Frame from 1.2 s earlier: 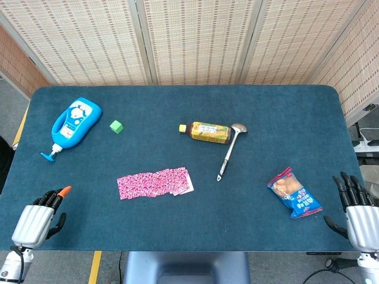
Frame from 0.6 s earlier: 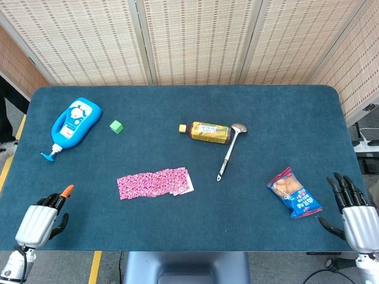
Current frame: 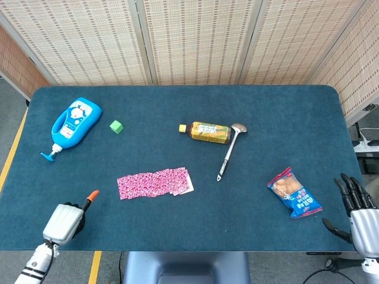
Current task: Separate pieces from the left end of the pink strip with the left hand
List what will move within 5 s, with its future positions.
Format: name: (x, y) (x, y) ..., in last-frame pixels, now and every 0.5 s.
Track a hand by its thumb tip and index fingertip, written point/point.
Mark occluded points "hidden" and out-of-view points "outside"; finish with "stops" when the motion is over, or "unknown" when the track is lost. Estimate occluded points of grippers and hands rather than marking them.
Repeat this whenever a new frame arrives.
pink patterned card: (126, 188) (126, 188) (126, 188) (124, 186) (108, 184) (93, 182) stops
pink patterned card: (133, 187) (133, 187) (133, 187) (133, 187) (133, 187) (133, 187) (133, 187) (133, 187) (129, 186) (117, 182) (106, 180)
left hand: (83, 218)/(97, 192) (102, 213)/(115, 190) (114, 210)/(126, 189) (115, 210)/(126, 188) (101, 208)/(109, 187) (91, 206)/(98, 185) (105, 206)/(115, 184) (125, 210)/(137, 189) (122, 208)/(132, 187) (111, 205)/(118, 185) (103, 203)/(110, 182)

